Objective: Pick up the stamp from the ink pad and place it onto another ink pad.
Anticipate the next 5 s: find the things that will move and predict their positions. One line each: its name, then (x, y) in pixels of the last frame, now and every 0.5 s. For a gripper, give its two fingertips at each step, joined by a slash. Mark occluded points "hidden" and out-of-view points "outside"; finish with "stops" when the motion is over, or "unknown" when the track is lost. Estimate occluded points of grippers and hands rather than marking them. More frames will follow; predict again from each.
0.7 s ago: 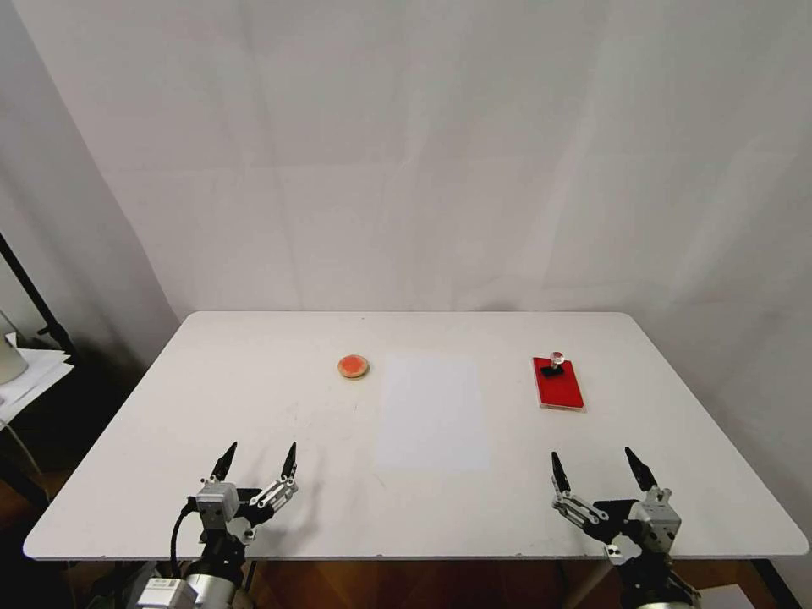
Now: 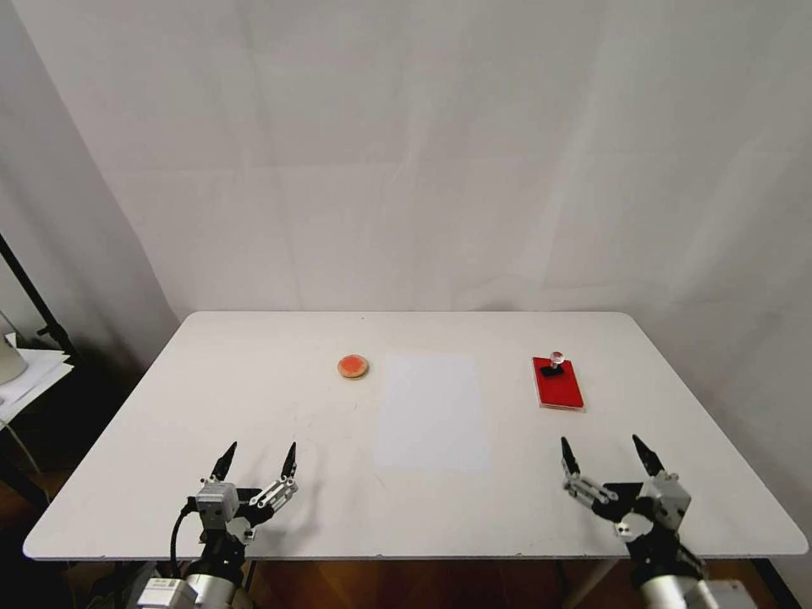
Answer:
stamp with clear knob and black base: (554, 364) (554, 364) (554, 364) (554, 364) (554, 364) (555, 365) (502, 340) (470, 348) (447, 366) (419, 373) (368, 338)
robot's right gripper: (638, 434)/(569, 434) (619, 385)/(565, 385) (589, 363)/(541, 363) (579, 361)/(541, 360) (561, 358)/(546, 358) (557, 360)/(553, 360) (519, 323)/(515, 324) (426, 348)/(422, 350) (428, 371)/(424, 373) (428, 367)/(424, 369) (371, 329)/(367, 331)

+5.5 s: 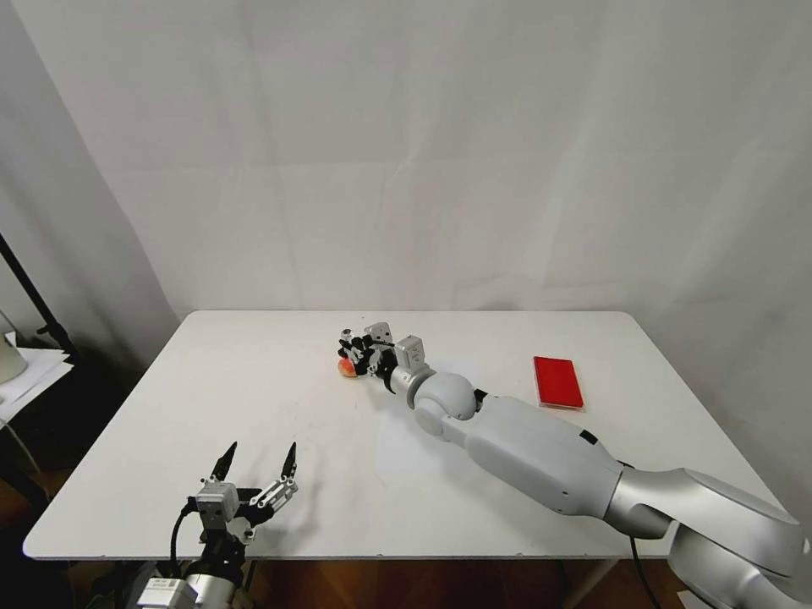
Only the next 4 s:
robot's right gripper: (346, 335)/(342, 337) (354, 345)/(350, 346) (349, 348)/(345, 350) (351, 347)/(338, 353) (366, 343)/(331, 361) (447, 334)/(403, 365) (582, 378)/(520, 390) (637, 456)/(566, 454) (636, 462)/(565, 459)

